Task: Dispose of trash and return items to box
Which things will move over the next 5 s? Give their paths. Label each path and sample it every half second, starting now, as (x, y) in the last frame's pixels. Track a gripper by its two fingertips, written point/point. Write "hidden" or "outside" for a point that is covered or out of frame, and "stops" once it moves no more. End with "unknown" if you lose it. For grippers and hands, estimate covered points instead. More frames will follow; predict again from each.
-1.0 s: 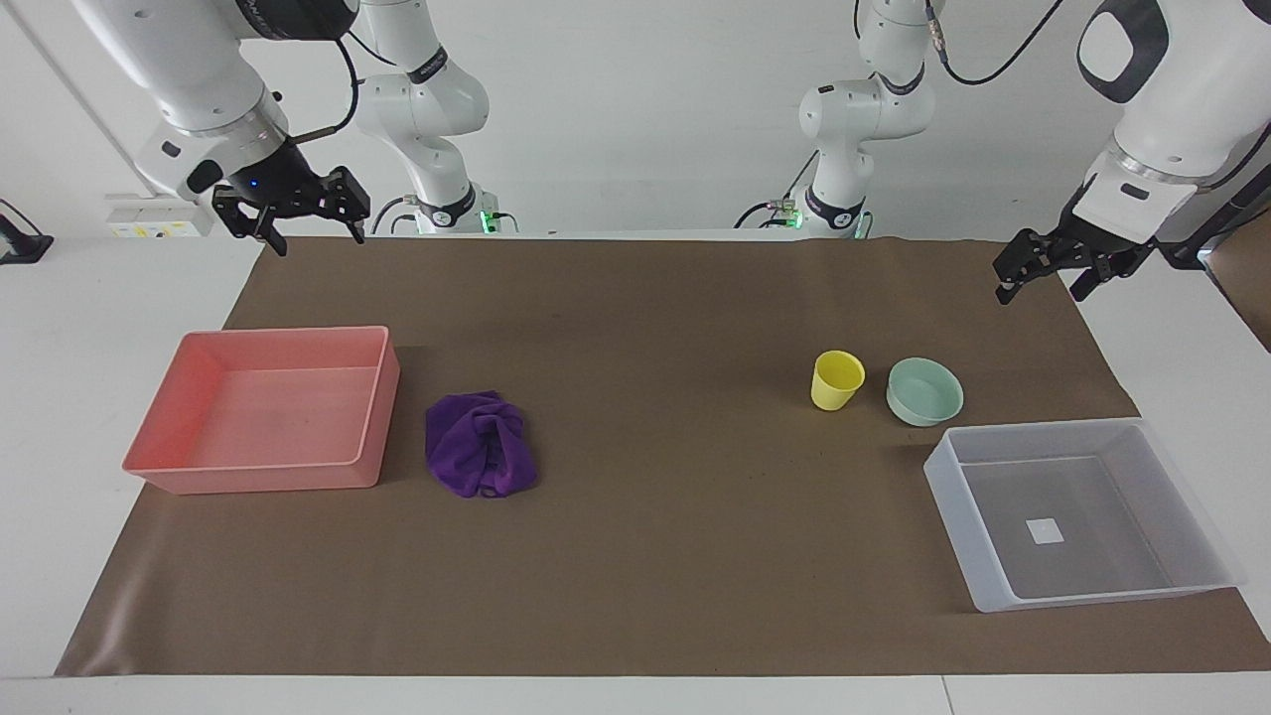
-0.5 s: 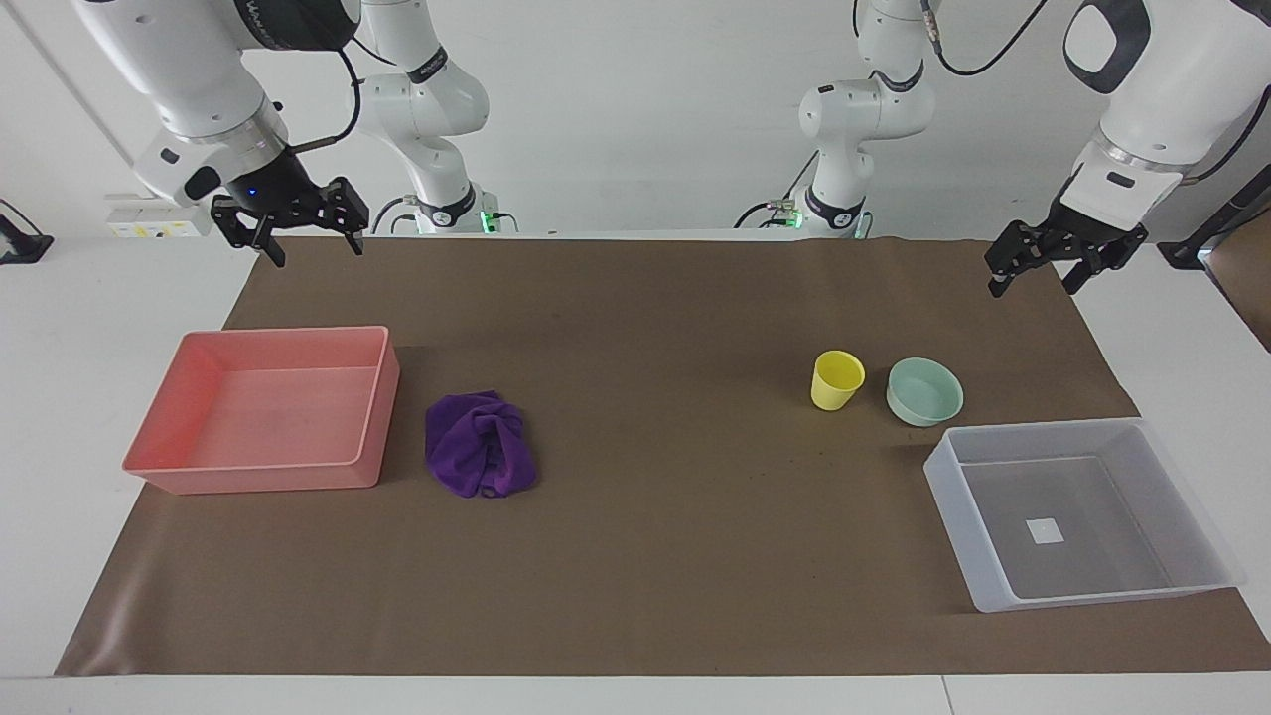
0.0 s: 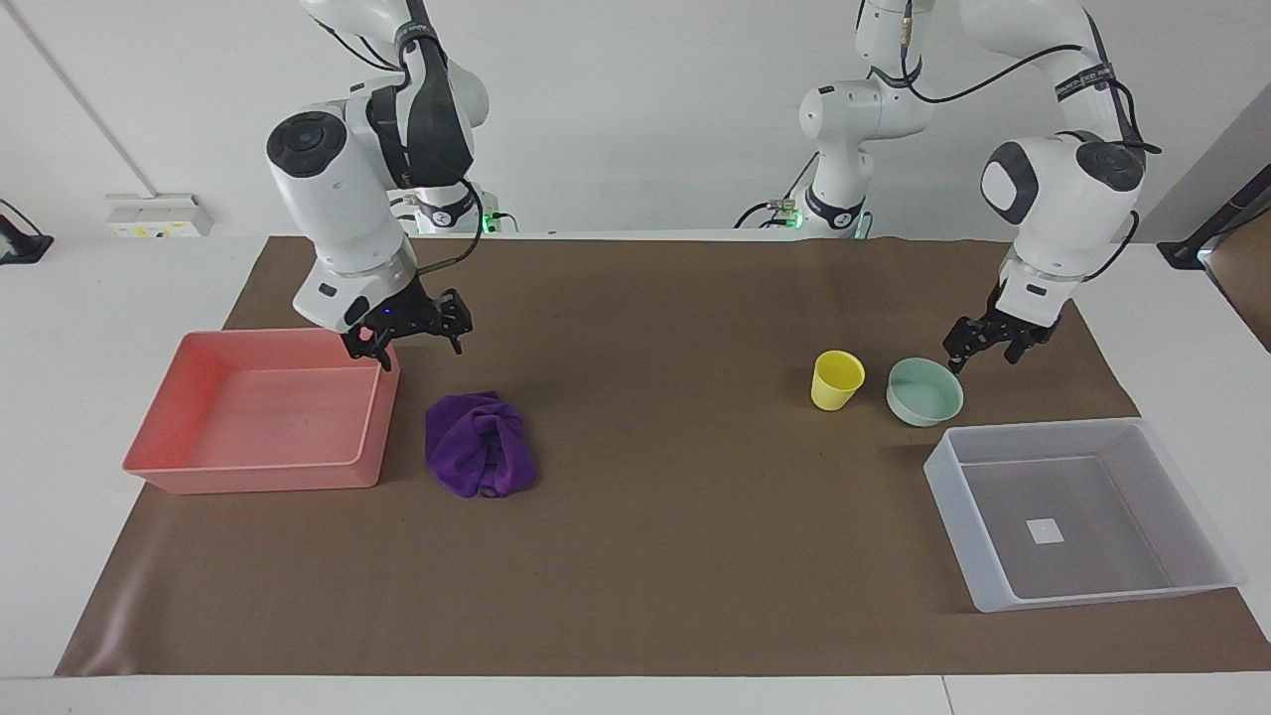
purple cloth: (479, 443) (479, 443) (479, 444) (480, 448) (478, 444) (431, 408) (350, 348) (303, 349) (318, 382) (330, 398) (332, 401)
pale green bowl: (924, 391) (924, 391) (922, 393) (926, 391) (953, 363) (993, 400) (1041, 508) (1036, 531) stops
left gripper: (387, 367)/(459, 352) (438, 420)/(510, 404) (439, 427)/(501, 413) (454, 438)/(500, 426) (457, 418)/(480, 412) (406, 372)/(417, 368) (321, 303)/(333, 299) (270, 310)/(282, 306) (291, 346)/(303, 342) (296, 356)/(337, 349) (304, 327)/(376, 318)
right gripper: (953, 369)/(1013, 362) (924, 395)/(976, 387) (935, 397)/(964, 391) (953, 388)/(961, 384) (984, 357)/(992, 353) (1023, 392)/(1031, 388) (1068, 495)/(1075, 491) (1074, 508)/(1099, 497) (989, 371)/(1046, 360) (871, 359)/(923, 349) (848, 375)/(878, 368)

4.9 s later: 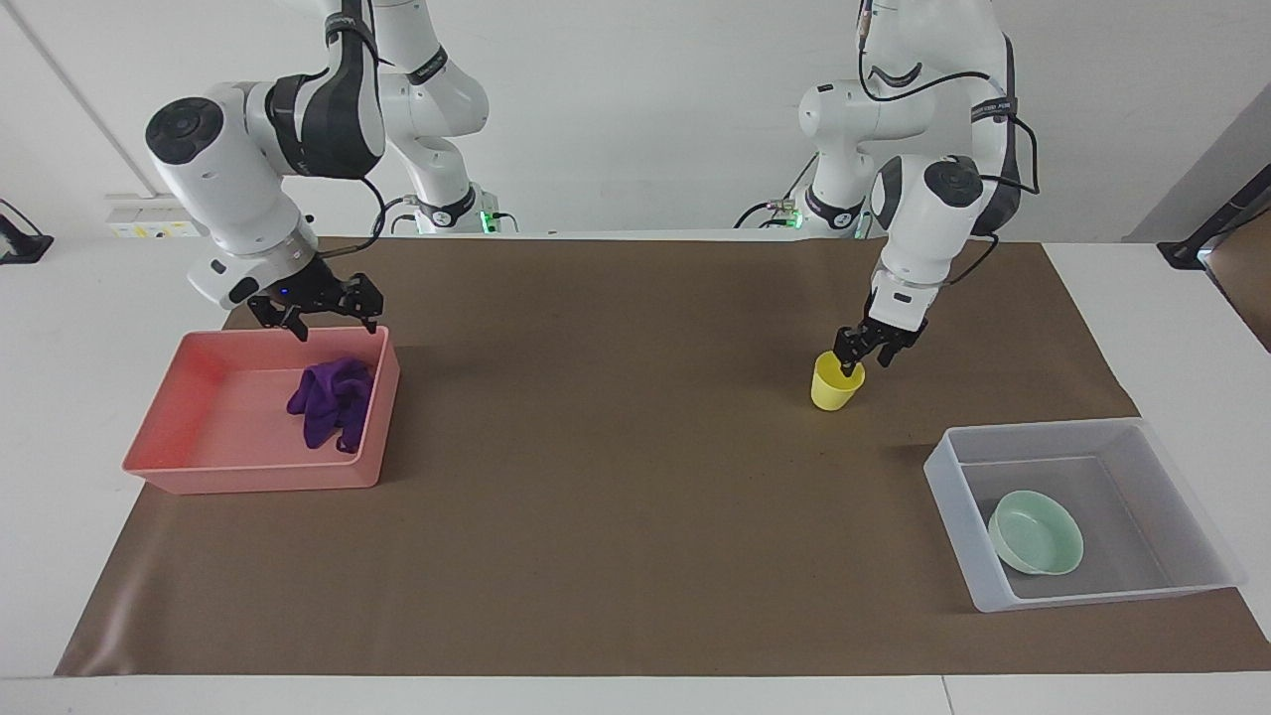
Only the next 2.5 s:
yellow cup: (836, 379) (838, 385) (917, 389) (1045, 466) (1047, 518) (1049, 522)
left gripper: (302, 340)/(373, 332) (310, 289)/(385, 279) (285, 248)/(366, 238) (281, 254)/(363, 245) (286, 266)/(367, 252) (286, 266)/(367, 252)
right gripper: (846, 373)/(884, 365) (854, 381)/(862, 377) (934, 379)/(942, 375) (1063, 459)/(1071, 454) (1059, 504)/(1078, 496) (1041, 479)/(1092, 467)

